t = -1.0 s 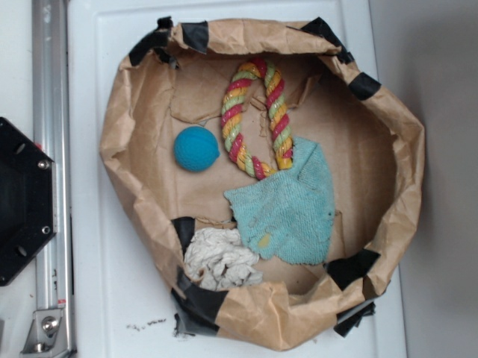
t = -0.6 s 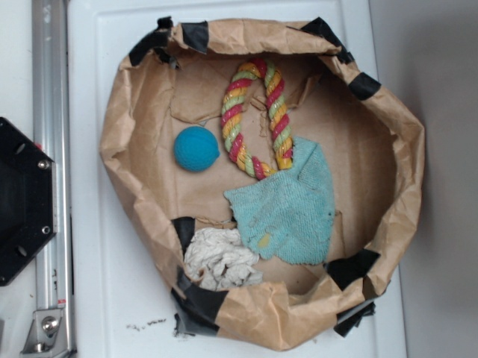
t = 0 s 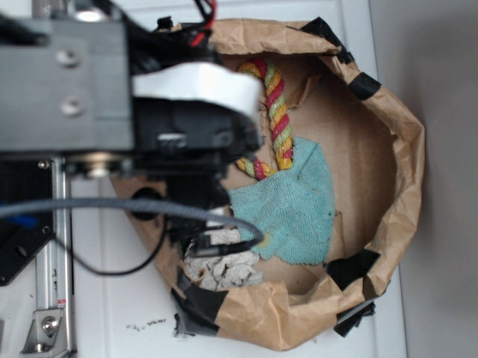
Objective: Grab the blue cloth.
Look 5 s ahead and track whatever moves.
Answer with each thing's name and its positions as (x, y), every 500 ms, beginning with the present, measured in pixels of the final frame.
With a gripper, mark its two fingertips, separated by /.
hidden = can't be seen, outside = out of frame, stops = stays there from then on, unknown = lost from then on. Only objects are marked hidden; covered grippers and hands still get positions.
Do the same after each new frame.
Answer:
black robot gripper: (203, 220)/(203, 101) (258, 211)/(263, 126) (284, 230)/(291, 157) (285, 222)/(296, 168) (288, 204)/(292, 186) (288, 190)/(291, 171) (285, 176)/(288, 145) (289, 248)/(307, 175) (276, 239)/(303, 170) (277, 220)/(297, 176) (283, 207)/(291, 191)

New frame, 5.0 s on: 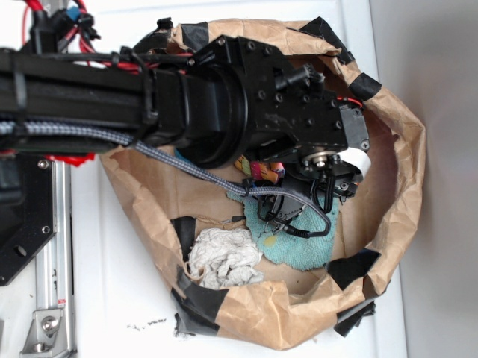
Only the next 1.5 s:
light blue cloth: (292, 213) (294, 217) (288, 216) (250, 149)
black robot gripper: (283, 207)/(291, 191) (276, 202)/(283, 186) (259, 197)/(267, 181) (243, 151)/(247, 132)

